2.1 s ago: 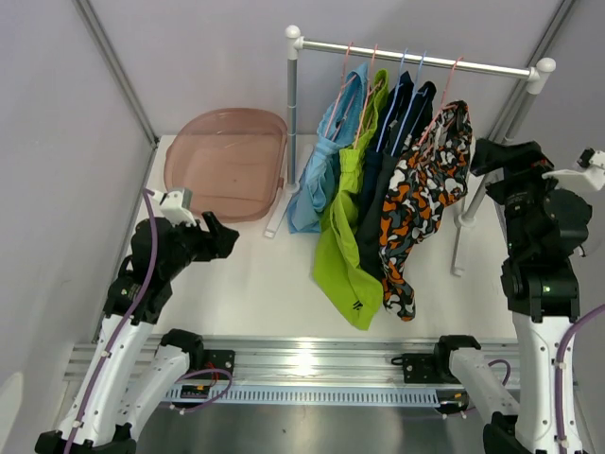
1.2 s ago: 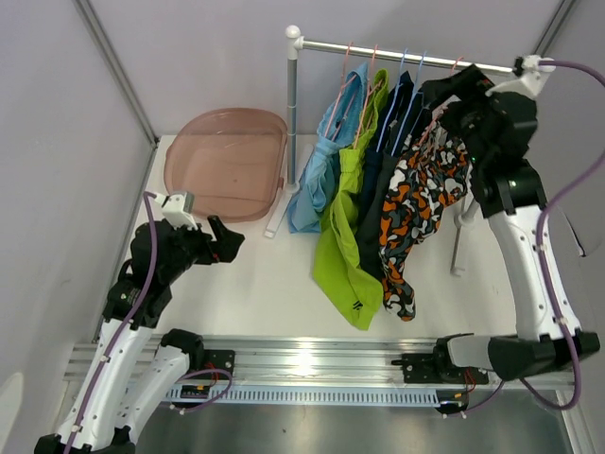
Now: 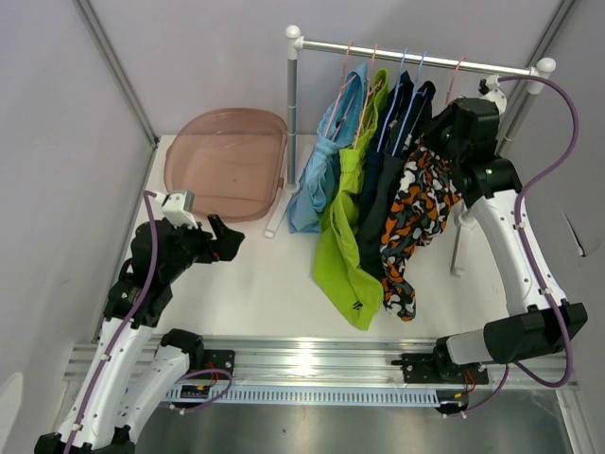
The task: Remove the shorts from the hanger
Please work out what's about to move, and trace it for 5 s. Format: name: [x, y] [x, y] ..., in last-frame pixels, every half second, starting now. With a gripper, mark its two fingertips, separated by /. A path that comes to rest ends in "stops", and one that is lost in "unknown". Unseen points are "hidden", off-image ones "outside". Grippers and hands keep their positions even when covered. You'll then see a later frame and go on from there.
orange camouflage shorts: [422, 200] [424, 188] [436, 187] [441, 196] [442, 208] [423, 217] [433, 209] [417, 222] [362, 255] [252, 286] [230, 202]
pink hanger: [443, 113] [441, 99] [466, 106] [471, 123] [471, 134] [452, 151] [454, 150] [438, 174] [449, 169] [453, 131] [459, 130]
robot's left gripper: [213, 234]/[243, 234] [226, 232]/[254, 236] [366, 219]/[386, 253] [422, 235]/[441, 265] [403, 260]/[403, 260] [381, 278]/[381, 278] [396, 298]/[396, 298] [411, 260]/[411, 260] [386, 289]/[386, 289] [237, 189]/[237, 189] [195, 106]/[195, 106]
robot's right gripper: [425, 126]/[427, 128] [424, 116]/[424, 116] [444, 118]/[444, 118] [447, 134]/[447, 134] [450, 138]/[450, 138] [440, 142]/[440, 142] [443, 132]/[443, 132] [412, 161]/[412, 161] [417, 151]/[417, 151] [433, 121]/[433, 121] [446, 114]/[446, 114]

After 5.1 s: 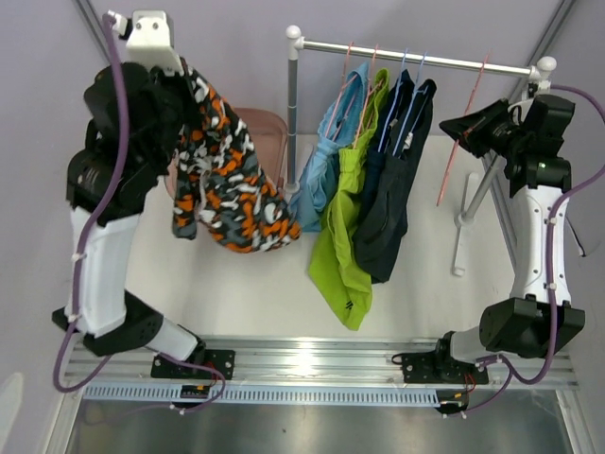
orange camouflage shorts: [225, 175] [230, 151] [233, 152] [242, 164] stops
dark grey shorts: [390, 191] [390, 191] [390, 191] [390, 191] [390, 191] [390, 191] [395, 190] [399, 185] [401, 182] [405, 186] [400, 197]
pink hanger: [460, 131] [453, 138] [452, 135] [452, 133] [452, 137] [450, 134] [446, 134] [450, 136] [453, 137] stops
blue hanger: [410, 105] [410, 105] [410, 105] [410, 105] [410, 105] [411, 105] [424, 103] [436, 97] [441, 92] [450, 98] [449, 116]
robot's left gripper: [188, 79]/[188, 79] [178, 22]/[178, 22] [199, 67]/[220, 64] [195, 107]/[231, 103] [198, 166]/[235, 165] [196, 189]/[232, 189] [199, 194]/[235, 195] [300, 179]/[325, 202] [382, 195]/[399, 224] [404, 213]/[404, 213] [367, 257]/[367, 257]
robot's right gripper: [442, 125]/[442, 125] [428, 144]/[439, 167] [430, 150]/[443, 173] [434, 133]/[448, 151] [399, 117]/[413, 134] [391, 118]/[400, 128] [400, 124]/[401, 124] [411, 108]/[411, 108] [413, 111]/[413, 111] [421, 111]/[421, 111] [431, 107]/[431, 107]

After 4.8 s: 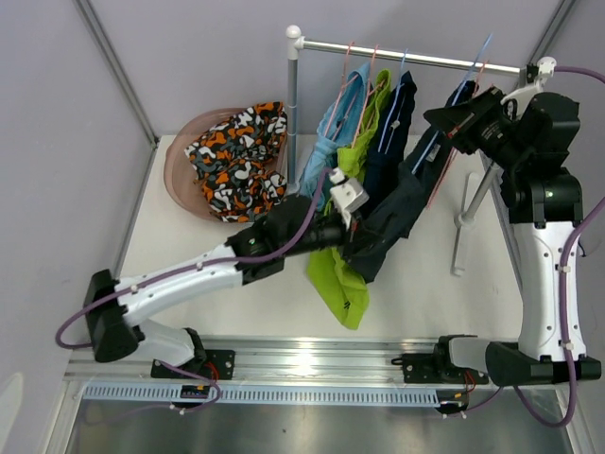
dark grey shorts: [408, 191] [390, 204] [395, 228] [361, 262] [209, 178] [225, 118] [239, 152] [239, 158] stops
navy shorts: [385, 158] [382, 158] [382, 158] [381, 166] [375, 182] stops
lime green shorts: [347, 220] [344, 220] [344, 220] [334, 214] stops
pink hanger: [455, 137] [457, 134] [463, 137] [465, 135] [465, 133] [462, 134] [469, 129] [457, 134] stops
blue hanger: [453, 106] [444, 127] [451, 132] [448, 122] [444, 126] [441, 138] [434, 127] [429, 132] [438, 128] [429, 132] [434, 134]
robot's left gripper: [383, 237]/[383, 237] [380, 240]/[380, 240] [382, 225]/[382, 225] [324, 226]/[324, 226] [209, 85]/[209, 85] [205, 40]/[205, 40] [218, 126]/[250, 122] [186, 166]/[223, 164] [194, 194]/[230, 194] [198, 197]/[232, 198] [229, 193]/[261, 202]
robot's right gripper: [429, 112]/[429, 113] [430, 114]/[430, 115] [437, 121]/[437, 121] [432, 111]/[432, 111] [430, 116]/[430, 116] [426, 133]/[429, 136] [418, 144]/[436, 166] [413, 120]/[427, 138] [363, 101]/[380, 121] [363, 117]/[366, 120] [370, 120]/[371, 121]

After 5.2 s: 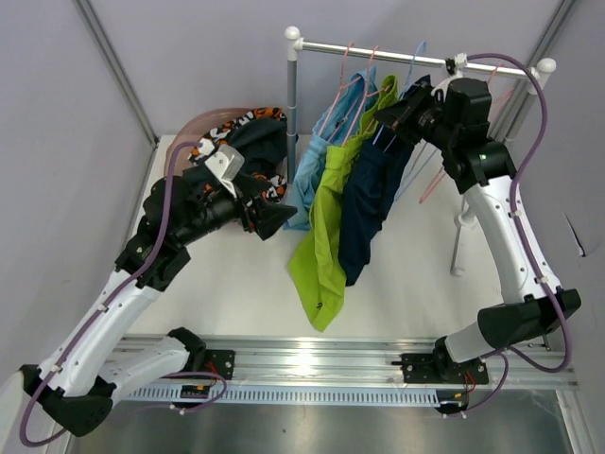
navy shorts: [376, 180] [385, 178] [390, 184] [377, 209] [374, 214] [387, 208] [374, 222] [319, 233] [244, 235] [195, 221] [220, 163]
lime green shorts: [331, 217] [332, 215] [334, 214] [338, 208] [340, 204] [342, 202] [339, 202] [335, 199] [332, 196] [330, 194] [336, 192]
blue hanger: [437, 134] [440, 135] [448, 135] [455, 135] [460, 136] [459, 135] stops
blue hanger: [399, 98] [416, 90] [428, 91] [413, 111] [416, 117] [421, 136] [406, 133] [400, 126] [409, 116] [416, 113] [416, 129]
robot's left gripper: [272, 184]/[296, 208] [345, 199]/[359, 229] [379, 204]/[379, 204] [332, 257]/[332, 257] [345, 251]/[345, 251] [377, 206]/[377, 206] [319, 237]/[320, 237] [347, 236]/[347, 236] [286, 202]/[286, 202] [170, 73]/[170, 73] [199, 40]/[199, 40]
robot's right gripper: [376, 114]/[376, 115] [391, 101]/[392, 102] [398, 105]/[399, 106] [398, 103]/[399, 103] [400, 103]/[401, 104] [405, 128]/[405, 129] [385, 106]/[385, 107] [396, 105]/[395, 106] [397, 95]/[397, 96] [400, 99]/[400, 100] [401, 122]/[401, 123]

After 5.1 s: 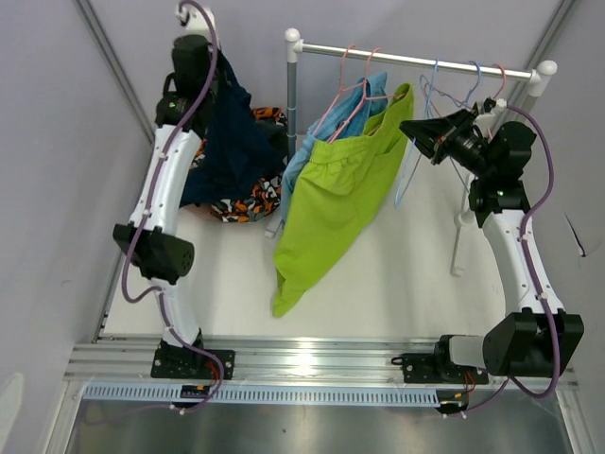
navy shorts: [227, 147] [233, 160] stops
lime green shorts: [337, 192] [338, 191] [338, 191] [338, 191] [338, 191] [343, 193] [356, 191] [373, 189] [373, 191] [372, 198] [367, 207]
blue hanger: [458, 131] [459, 133] [459, 134] [456, 134] [455, 133] [451, 133] [449, 132] [441, 131] [440, 131] [441, 131] [446, 131]
pink hanger: [364, 100] [364, 99] [364, 98] [364, 98] [364, 98] [362, 99] [378, 92] [405, 94] [405, 95] [402, 107] [393, 127]
robot's left gripper: [214, 66]/[215, 66] [203, 133]/[238, 130] [170, 147]/[209, 142] [178, 195]/[215, 191] [186, 216]/[221, 212] [186, 216]/[221, 212] [214, 204]/[247, 208] [300, 181]/[322, 206] [353, 209]/[363, 223] [354, 232]/[354, 232] [342, 248]/[342, 248]
robot's right gripper: [402, 124]/[402, 125] [405, 126]/[401, 156] [432, 129]/[444, 159] [364, 96]/[388, 113] [337, 110]/[358, 120] [340, 115]/[345, 118] [356, 118]/[356, 118] [379, 115]/[379, 115] [376, 119]/[376, 119] [384, 114]/[384, 114] [389, 117]/[389, 117]

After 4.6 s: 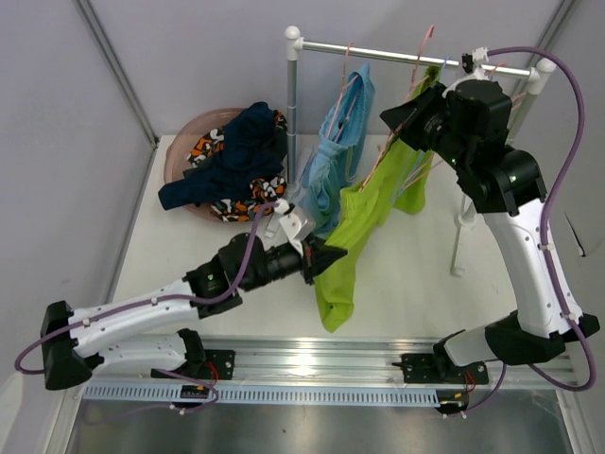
lime green shorts: [372, 201] [366, 209] [354, 223] [296, 263] [229, 195] [208, 162] [219, 171] stops
light blue shorts: [335, 155] [333, 154] [330, 149] [323, 157] [317, 170] [315, 175] [316, 175] [316, 175] [316, 175] [314, 176] [309, 177]
pink hanger: [460, 131] [462, 133] [463, 134] [463, 134] [462, 132] [462, 132] [463, 132] [469, 134] [476, 135] stops
blue hanger: [441, 131] [447, 131] [452, 132] [449, 134] [448, 129] [447, 127] [444, 127] [451, 129] [463, 131] stops
blue hanger: [420, 131] [419, 131] [418, 131] [424, 131] [423, 129] [421, 126] [420, 124] [417, 123] [413, 121] stops
pink hanger: [401, 111] [391, 131] [387, 142] [393, 118] [389, 121] [393, 126] [398, 128] [393, 125] [389, 122] stops
robot's left gripper: [346, 250]/[346, 250] [355, 227]/[355, 227] [335, 193]/[335, 193] [260, 191]/[260, 191] [172, 44]/[172, 44] [197, 52]/[197, 52] [204, 107]/[236, 103] [163, 140]/[203, 137] [180, 207]/[215, 204] [183, 216]/[217, 213] [185, 216]/[219, 214]
robot's right gripper: [387, 113]/[387, 113] [385, 122]/[385, 122] [374, 131]/[374, 131] [379, 109]/[379, 109] [377, 109]/[377, 109] [375, 125]/[375, 125] [373, 120]/[384, 147] [400, 113]/[416, 139] [308, 93]/[331, 112] [300, 98]/[324, 115] [313, 103]/[313, 103]

